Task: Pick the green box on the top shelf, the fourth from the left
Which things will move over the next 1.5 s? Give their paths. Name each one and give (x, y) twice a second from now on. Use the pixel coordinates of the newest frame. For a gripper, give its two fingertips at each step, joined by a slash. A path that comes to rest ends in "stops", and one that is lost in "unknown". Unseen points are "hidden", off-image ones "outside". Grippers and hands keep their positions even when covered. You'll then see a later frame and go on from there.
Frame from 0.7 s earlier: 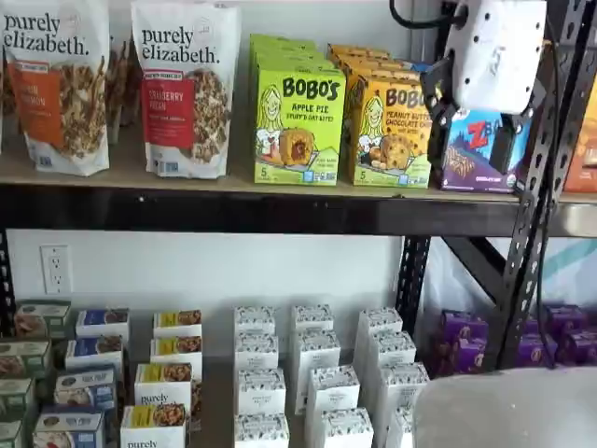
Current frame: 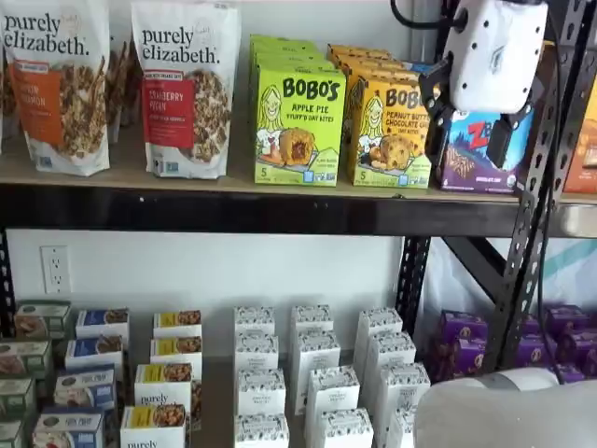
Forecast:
robot gripper: (432, 159)/(495, 166) (420, 158)/(482, 163) (401, 149)/(463, 154) (372, 129)/(435, 133)

